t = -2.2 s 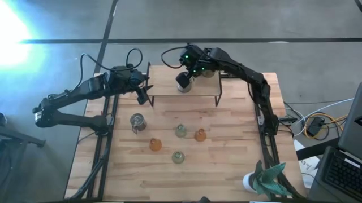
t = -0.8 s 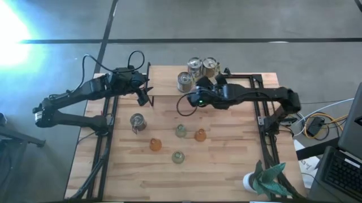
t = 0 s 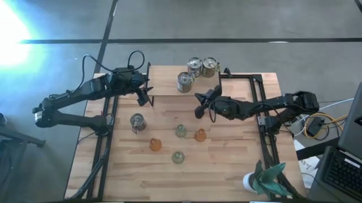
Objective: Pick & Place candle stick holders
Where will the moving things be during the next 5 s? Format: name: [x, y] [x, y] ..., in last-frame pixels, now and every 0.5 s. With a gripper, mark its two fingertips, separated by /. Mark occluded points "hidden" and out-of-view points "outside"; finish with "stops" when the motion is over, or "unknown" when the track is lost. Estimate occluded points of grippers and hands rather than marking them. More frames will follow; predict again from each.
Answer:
silver tin can candle holder: [184, 82] [184, 82] [184, 81] [182, 78] [180, 75] [179, 73] stops
robot's right gripper: [195, 94]/[195, 94] [190, 92]/[190, 92] [187, 87]/[187, 87] [184, 83]/[184, 83] [181, 79]/[181, 79] [179, 81]/[179, 81] [177, 80]/[177, 80] [176, 77]/[176, 77] [178, 77]/[178, 77] [179, 77]/[179, 77] [178, 80]/[178, 80]

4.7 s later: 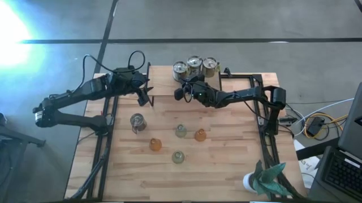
robot's left gripper: [150, 80]/[153, 87] [150, 80]/[153, 87] [150, 80]/[153, 87] [151, 78]/[154, 86] [154, 76]/[158, 83] [159, 71]/[163, 78] [164, 79]/[167, 87] [175, 88]/[177, 95] [181, 81]/[183, 88] [179, 76]/[181, 83] [180, 75]/[182, 82]
robot's right gripper: [179, 78]/[179, 78] [179, 85]/[179, 85] [214, 107]/[214, 107] [223, 113]/[223, 113] [235, 112]/[235, 112] [246, 105]/[246, 105] [257, 97]/[257, 97] stops

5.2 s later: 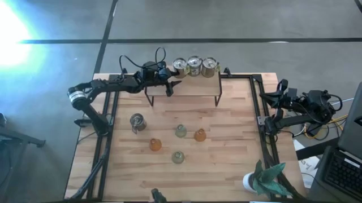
robot's left gripper: [179, 74]/[181, 81] [176, 74]/[178, 80] [148, 87]/[149, 94] [141, 92]/[144, 97] [141, 99]/[145, 103] [135, 105]/[142, 111] [137, 98]/[146, 102] [131, 105]/[144, 108] [130, 110]/[143, 113] [129, 114]/[143, 116] [129, 115]/[143, 119]

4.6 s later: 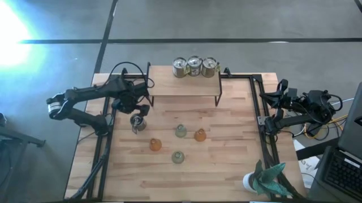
silver tin can candle holder: [138, 122] [138, 122] [138, 122] [138, 122] [138, 122] [139, 122] [138, 121] [134, 117] [135, 104] [144, 88] [151, 83]
robot's left gripper: [129, 114]/[143, 117] [129, 115]/[143, 118] [130, 117]/[143, 121] [131, 119]/[145, 122] [133, 121]/[146, 123] [133, 122]/[145, 125] [132, 121]/[144, 124] [128, 117]/[140, 120] [128, 103]/[141, 106] [139, 84]/[150, 89] [152, 75]/[161, 82]

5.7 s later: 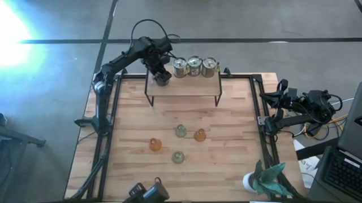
robot's left gripper: [156, 74]/[165, 81] [158, 70]/[167, 78] [159, 63]/[168, 71] [148, 51]/[160, 61] [157, 60]/[162, 68] [159, 74]/[162, 80] [158, 80]/[161, 85] [158, 80]/[159, 83] [157, 81]/[159, 83] [160, 81]/[161, 82] [159, 77]/[160, 77]

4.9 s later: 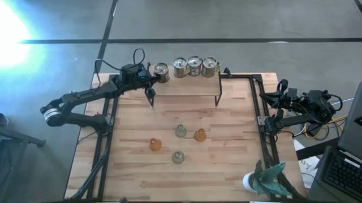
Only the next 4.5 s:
robot's left gripper: [160, 78]/[160, 79] [160, 76]/[160, 76] [163, 74]/[163, 74] [162, 73]/[162, 73] [155, 72]/[155, 72] [153, 73]/[153, 74] [139, 93]/[139, 98] [137, 113]/[136, 119] [145, 126]/[144, 132] [146, 133]/[147, 139]
robot's right gripper: [259, 95]/[259, 95] [259, 95]/[259, 95] [259, 95]/[259, 95] [259, 95]/[259, 95] [259, 95]/[259, 95] [259, 95]/[259, 95] [259, 93]/[259, 93] [262, 89]/[262, 89] [271, 76]/[271, 76] [271, 77]/[271, 76]

